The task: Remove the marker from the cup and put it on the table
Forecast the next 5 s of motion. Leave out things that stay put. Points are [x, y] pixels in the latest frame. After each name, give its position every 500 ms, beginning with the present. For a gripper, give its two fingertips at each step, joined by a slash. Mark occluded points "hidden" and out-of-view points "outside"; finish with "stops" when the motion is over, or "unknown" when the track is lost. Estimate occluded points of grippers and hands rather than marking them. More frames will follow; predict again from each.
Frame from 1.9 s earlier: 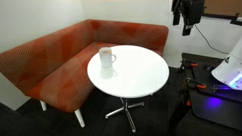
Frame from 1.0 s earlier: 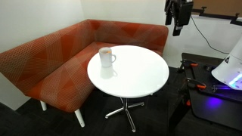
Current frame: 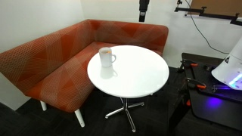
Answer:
gripper: [142, 15]/[141, 21] [133, 13]/[130, 18] [125, 18]/[119, 23] [120, 26]/[115, 31] [119, 30]/[113, 35] [119, 31]/[113, 37] [116, 32]/[109, 37] [114, 35]/[108, 40] [113, 41]/[106, 46] [111, 43]/[106, 47] [110, 45]/[106, 49]

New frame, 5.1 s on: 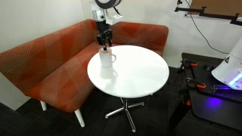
gripper: [110, 46]/[105, 50] [108, 47]/[104, 51] [107, 48]/[103, 51] [106, 49]/[102, 52] [106, 49]/[103, 52] [107, 49]/[103, 53] [108, 50]/[105, 53] stops

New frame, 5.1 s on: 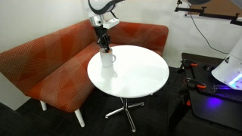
orange marker: [107, 58] [106, 53] [105, 47] [106, 39] [112, 34] [121, 37] [130, 44] [131, 46] [131, 47] [128, 49] [130, 63]
gripper: [108, 51]/[107, 52] [107, 47]/[105, 48] [106, 41]/[105, 42] [107, 32]/[105, 33] [113, 26]/[111, 27] [124, 28]/[123, 29] [132, 38]/[131, 39] [136, 44]/[134, 46] [133, 45]/[132, 46] [131, 47]/[129, 48] [133, 46]/[128, 51]

